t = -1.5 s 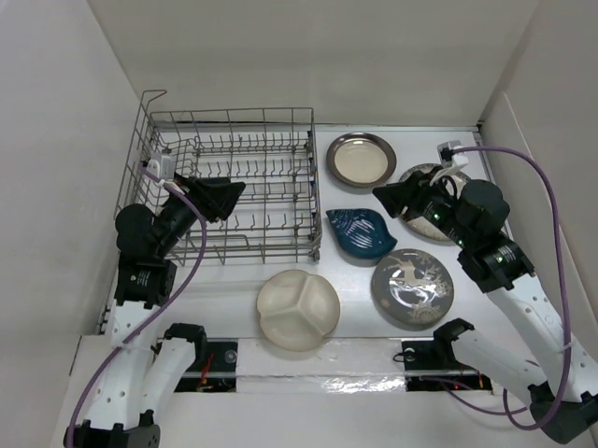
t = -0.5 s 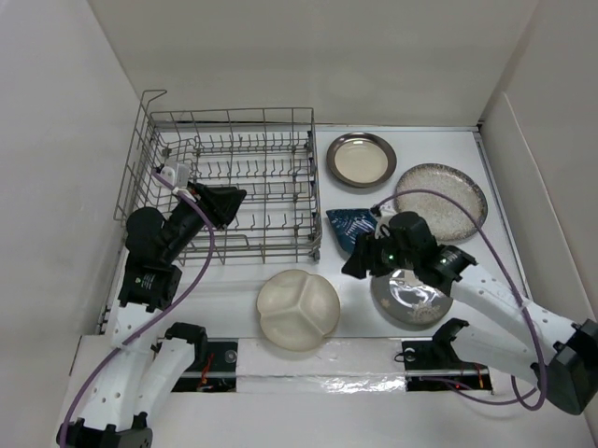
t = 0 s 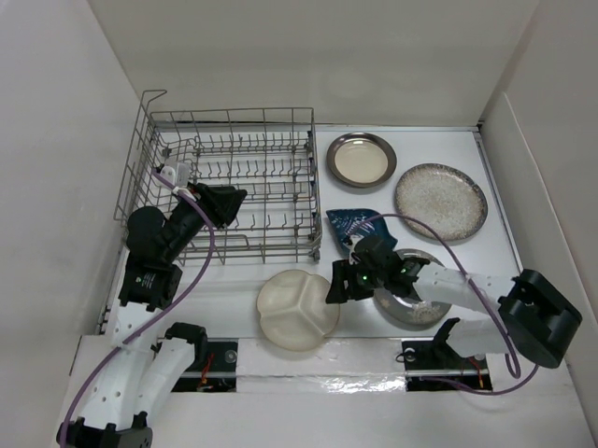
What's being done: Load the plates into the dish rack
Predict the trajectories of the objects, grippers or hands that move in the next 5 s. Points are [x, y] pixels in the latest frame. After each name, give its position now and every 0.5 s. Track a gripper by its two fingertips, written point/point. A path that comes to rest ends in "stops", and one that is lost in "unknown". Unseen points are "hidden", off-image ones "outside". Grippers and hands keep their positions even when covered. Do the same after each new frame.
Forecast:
cream divided plate: [298, 310] [301, 279] [303, 248] [300, 211] [286, 183] [268, 175] [261, 164] [248, 151] [259, 155] [281, 156] [281, 170]
robot's left gripper: [235, 186]/[243, 188] [235, 186]/[243, 188] [240, 171]/[251, 173] [221, 178]/[244, 179] [236, 206]/[255, 202] [243, 188]/[246, 187] [230, 165]/[234, 164] [218, 151]/[222, 150] [238, 134]/[243, 133] [261, 132]/[266, 132] [255, 159]/[259, 159]
robot's right gripper: [326, 301]/[342, 297] [332, 297]/[332, 297] [357, 274]/[360, 273] [336, 194]/[338, 193] [321, 169]/[323, 170] [300, 171]/[302, 172] [291, 166]/[298, 172] [326, 178]/[335, 180] [343, 193]/[354, 196] [350, 209]/[362, 210] [352, 212]/[364, 212]

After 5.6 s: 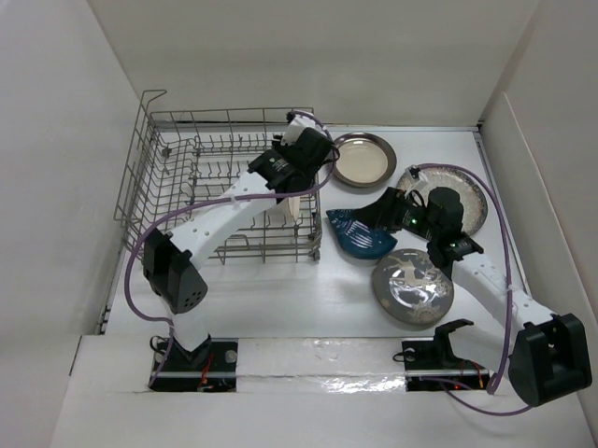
blue leaf-shaped plate: [362, 233] [362, 233] [362, 233] [362, 233] [362, 233] [362, 233] [362, 233] [357, 228] [358, 219] [385, 204] [382, 167]
robot's left gripper: [275, 167]/[279, 167] [282, 170]/[286, 170] [284, 180]/[288, 181] [290, 186]/[313, 190] [281, 162]/[314, 166] [266, 165]/[280, 166] [250, 177]/[264, 179] [254, 184]/[269, 187] [258, 185]/[276, 188] [313, 184]/[315, 185] [336, 176]/[356, 183]
robot's right gripper: [351, 213]/[364, 214] [351, 216]/[365, 217] [352, 217]/[367, 220] [361, 211]/[375, 215] [379, 210]/[386, 213] [378, 199]/[393, 209] [376, 213]/[392, 222] [371, 217]/[380, 222] [375, 218]/[375, 218] [410, 200]/[411, 200] [409, 158]/[410, 158]

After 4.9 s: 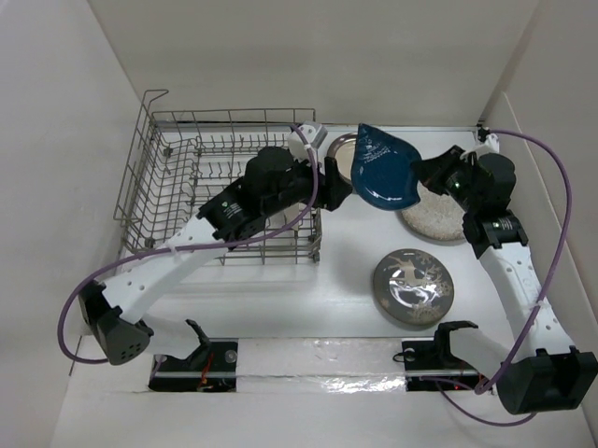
blue leaf-shaped plate: [385, 168] [376, 163] [359, 155] [300, 151] [250, 133] [263, 164] [269, 186] [274, 197] [277, 203] stops
robot's left gripper: [332, 180]/[349, 187] [343, 175]/[362, 181] [331, 161]/[333, 162] [283, 152]/[284, 152] [223, 135]/[225, 135] [245, 157]/[246, 158] [255, 175]/[257, 175] [265, 188]/[266, 188] [262, 195]/[271, 197] [258, 184]/[277, 186] [256, 175]/[256, 175]
robot's right gripper: [413, 162]/[414, 163] [399, 156]/[400, 156] [376, 155]/[380, 157] [350, 160]/[359, 162] [353, 165]/[365, 165] [355, 179]/[368, 180] [357, 187]/[370, 188] [357, 187]/[370, 189] [361, 194]/[374, 196] [384, 206]/[389, 208] [380, 194]/[392, 205]

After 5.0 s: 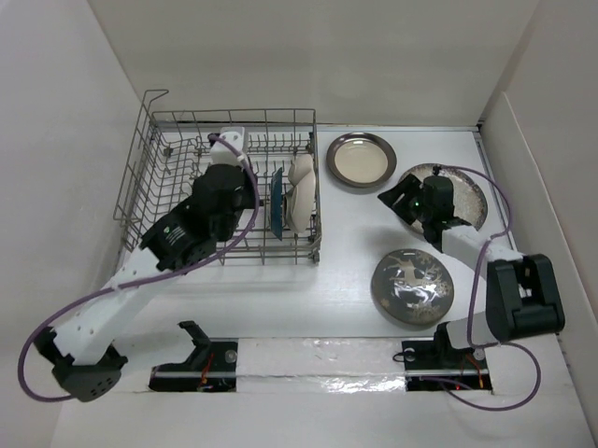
cream plate with dark metallic rim: [361, 160] [361, 160] [361, 160] [364, 161] [389, 130] [353, 135] [325, 146] [302, 156] [262, 165] [258, 179] [259, 189]
robot's left gripper: [256, 175]/[256, 175] [261, 182]/[269, 184] [257, 184]/[267, 186] [259, 186]/[272, 188] [284, 165]/[307, 170] [292, 148]/[318, 151] [298, 143]/[298, 143] [277, 152]/[278, 152] [228, 147]/[229, 147] [214, 158]/[216, 158] [235, 172]/[236, 172]
robot's right gripper: [380, 194]/[392, 205] [367, 177]/[374, 191] [364, 180]/[366, 190] [373, 180]/[373, 181] [415, 157]/[416, 158] [373, 162]/[373, 163] [346, 173]/[346, 174] [331, 176]/[330, 184] [354, 174]/[361, 177] [360, 195]/[371, 198] [365, 201]/[376, 203]

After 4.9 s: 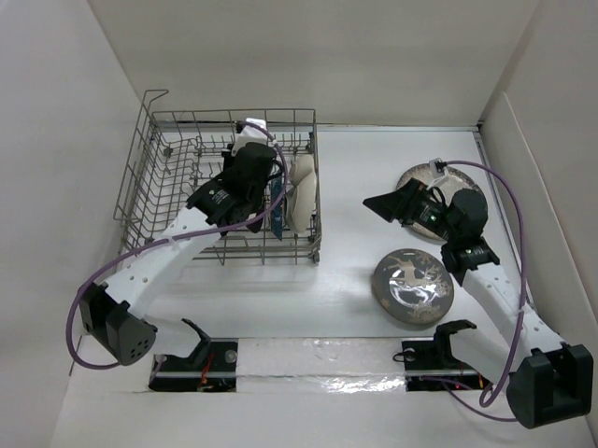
grey reindeer plate: [413, 287] [413, 287] [413, 287] [413, 287] [413, 287] [411, 287] [400, 287] [374, 288] [363, 288] stops
robot's left gripper: [232, 169]/[233, 169] [245, 174]/[245, 174] [247, 173]/[250, 173] [244, 182]/[262, 184] [224, 168]/[260, 168] [223, 177]/[258, 180] [236, 186]/[266, 194] [241, 185]/[272, 193] stops
robot's right gripper: [364, 200]/[375, 202] [368, 202]/[382, 206] [371, 206]/[386, 211] [373, 207]/[388, 212] [406, 229]/[410, 232] [447, 236]/[462, 261] [436, 252]/[446, 277] [391, 249]/[402, 271] [393, 259]/[410, 278] [368, 288]/[368, 288] [360, 339]/[360, 339]

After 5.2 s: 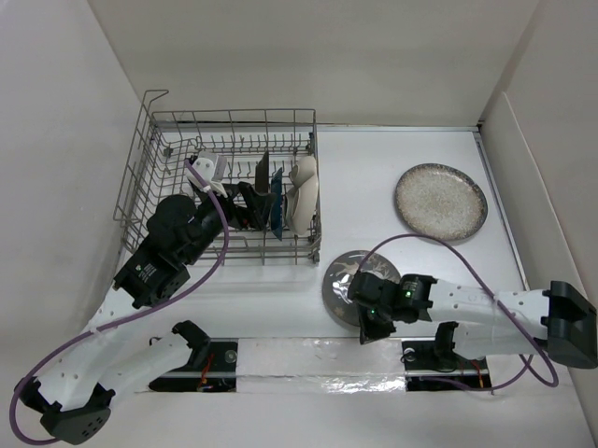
grey reindeer plate: [363, 288] [361, 272] [360, 252] [360, 250] [361, 245] [387, 239] [386, 161] [335, 159] [323, 164] [296, 162] [227, 133]
robot's left gripper: [243, 185]/[273, 192] [244, 185]/[274, 192] [246, 187]/[275, 194] [247, 187]/[275, 194] [247, 187]/[275, 194] [263, 191]/[276, 195] [281, 192]/[290, 196] [287, 182]/[310, 187] [310, 176]/[311, 176] [287, 177]/[289, 177] [206, 148]/[209, 147]
robot's right gripper: [363, 339]/[363, 339] [363, 315]/[363, 315] [365, 289]/[370, 290] [385, 258]/[402, 276] [382, 261]/[384, 263] [410, 253]/[410, 253] [424, 170]/[424, 170] [377, 163]/[377, 163] [360, 170]/[360, 170] [345, 178]/[350, 182] [353, 190]/[363, 191]

